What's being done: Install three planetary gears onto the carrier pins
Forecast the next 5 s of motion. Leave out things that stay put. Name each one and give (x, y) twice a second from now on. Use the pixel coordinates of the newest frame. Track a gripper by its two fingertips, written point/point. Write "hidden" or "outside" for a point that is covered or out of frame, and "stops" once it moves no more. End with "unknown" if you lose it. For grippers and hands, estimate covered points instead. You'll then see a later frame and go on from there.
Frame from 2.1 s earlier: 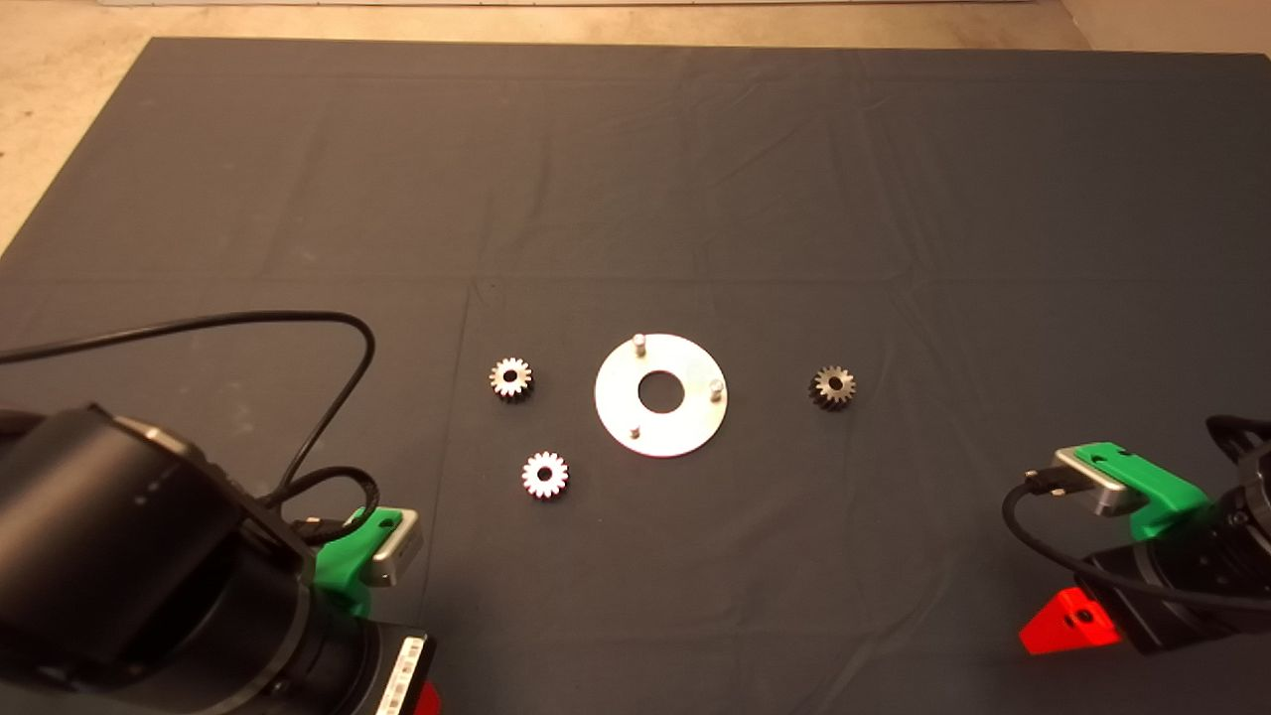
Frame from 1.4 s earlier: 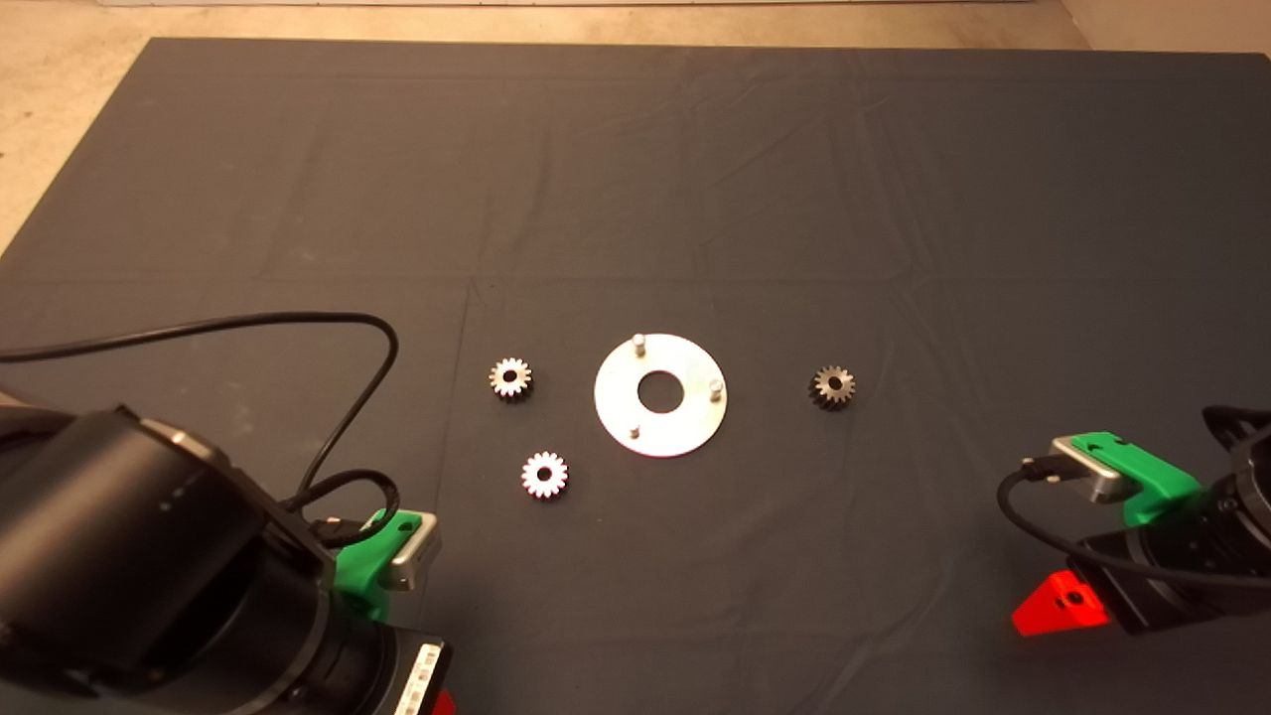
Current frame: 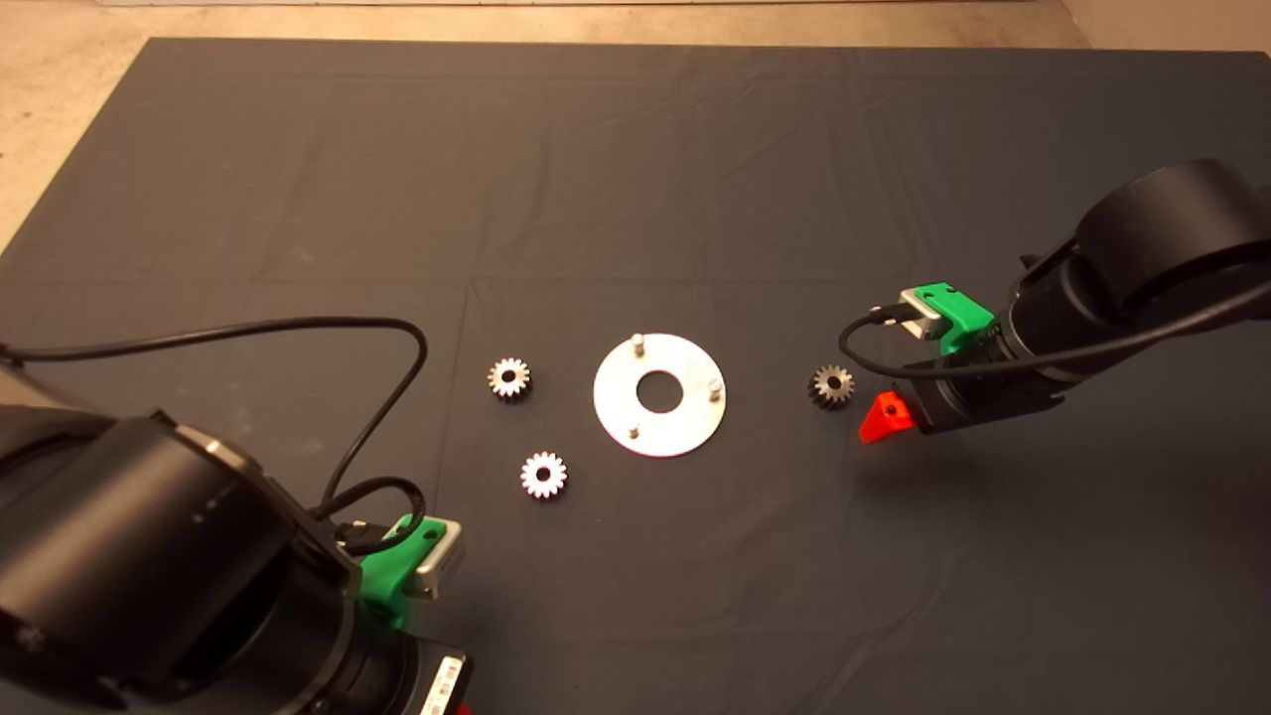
robot's right gripper: (871, 440)/(962, 423) (843, 421)/(928, 401) (818, 430)/(899, 412) (775, 408)/(853, 391) (774, 393)/(849, 374) (782, 393)/(848, 375) (795, 409)/(852, 390) (807, 411)/(861, 395) (812, 403)/(857, 391) stops

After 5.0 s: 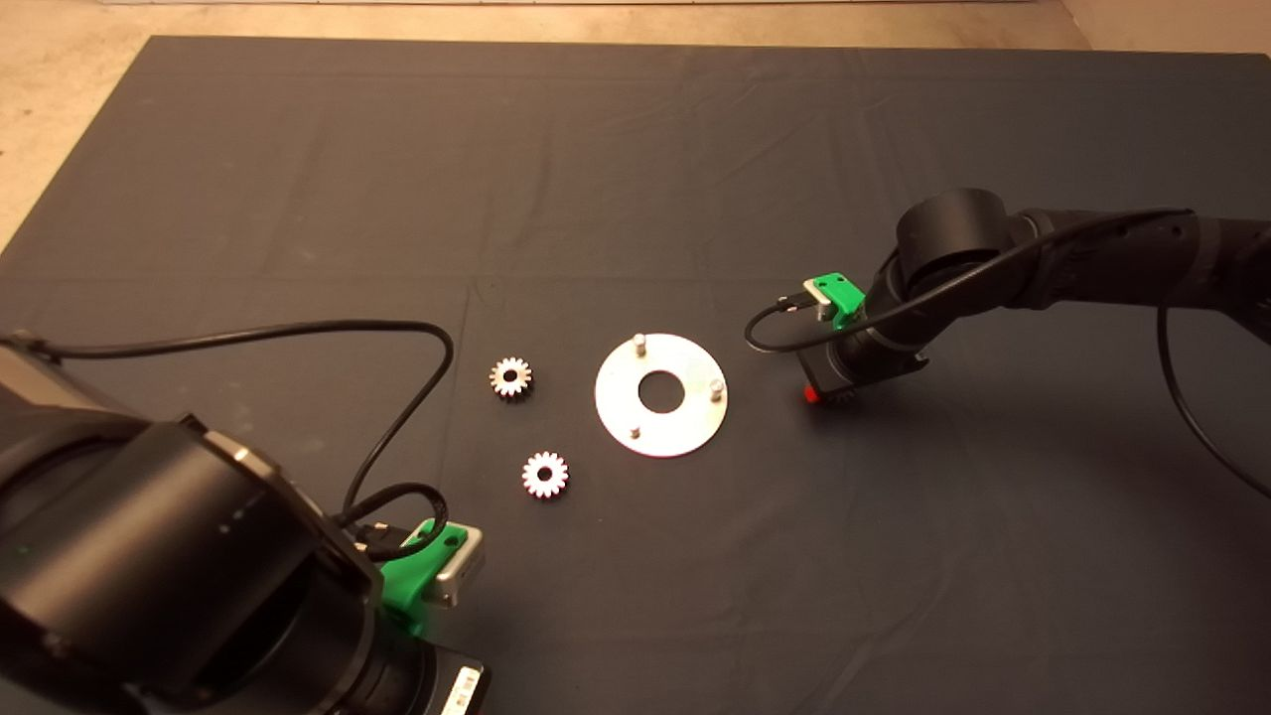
small metal gear: (832, 387) hidden hidden (761, 367) (739, 371) (716, 378) (714, 383) stops
robot's right gripper: (816, 398)/(848, 389) (816, 404)/(846, 395) (815, 385)/(844, 376) (788, 360)/(817, 352) (710, 380)/(739, 368) (699, 378)/(728, 366) (684, 370)/(714, 358) (694, 392)/(723, 379) (702, 396)/(730, 382) stops

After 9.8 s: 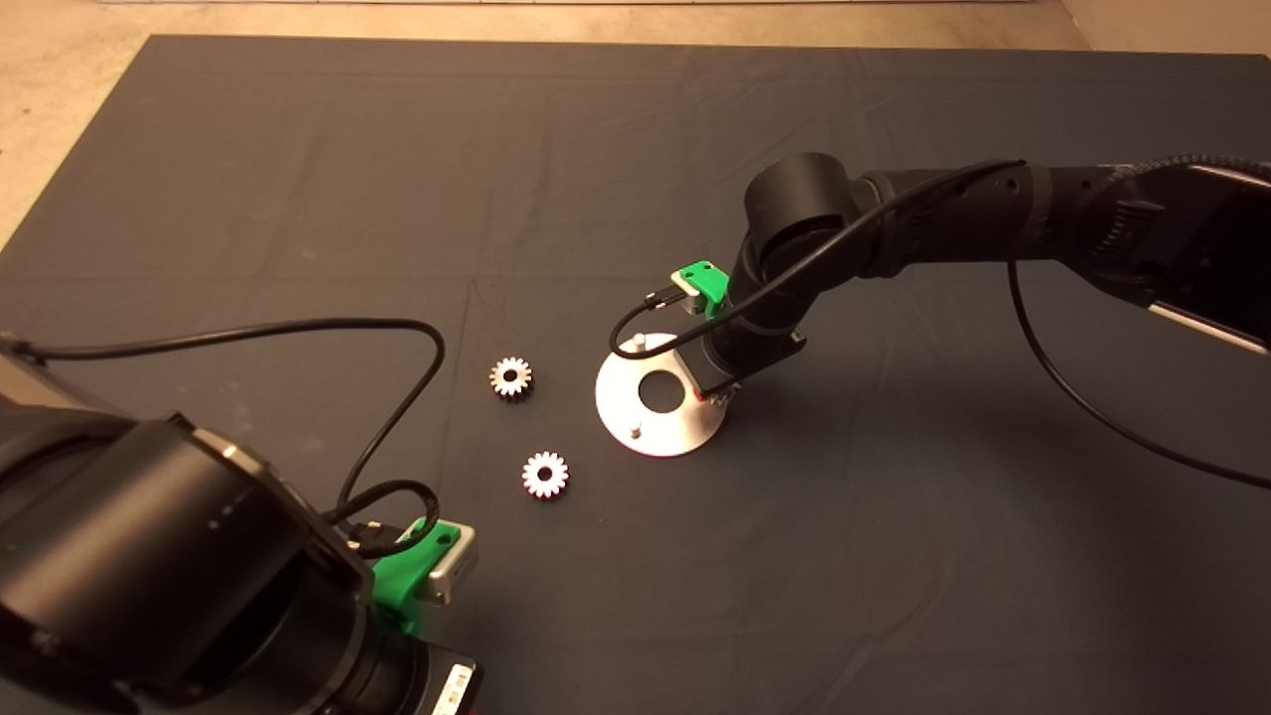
robot's left gripper: outside outside outside outside outside outside outside outside outside (444, 605)/(501, 641) (503, 503)/(552, 539)
robot's right gripper: (704, 395)/(731, 382) (704, 395)/(732, 382) (702, 396)/(735, 381) (701, 396)/(736, 380) (698, 396)/(741, 376) (695, 388)/(746, 366) (751, 328)/(815, 307) (942, 405)/(1015, 383) (1069, 505)/(1164, 502) (1079, 521)/(1176, 518) (1078, 521)/(1175, 518)

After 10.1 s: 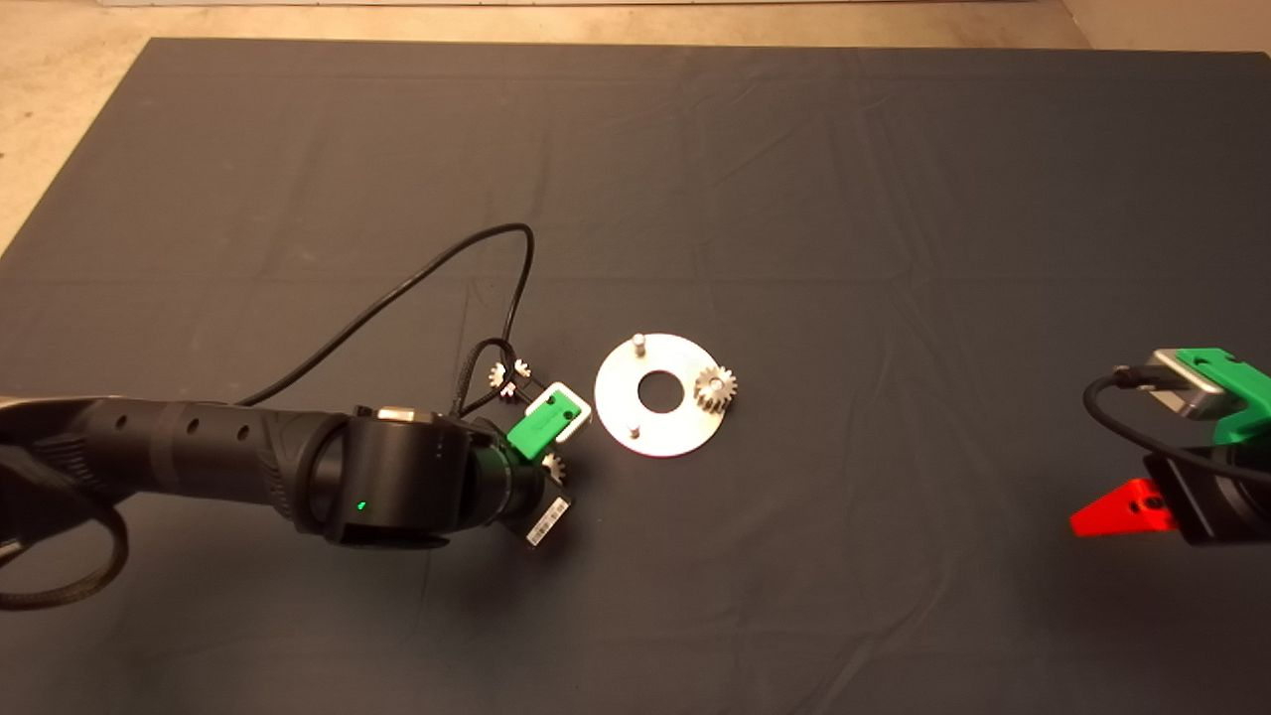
small metal gear: (544, 475) (541, 470) (541, 471) (542, 474) (556, 476) (593, 468) (616, 439) (624, 423) (626, 419) hidden hidden
robot's left gripper: (526, 470)/(555, 495) (526, 470)/(550, 491) (526, 471)/(549, 491) (529, 477)/(549, 495) (539, 470)/(557, 487) (572, 465)/(589, 481) (606, 436)/(622, 452) (608, 422)/(623, 438) (611, 416)/(626, 431) (618, 417)/(633, 432) (629, 420)/(644, 434)

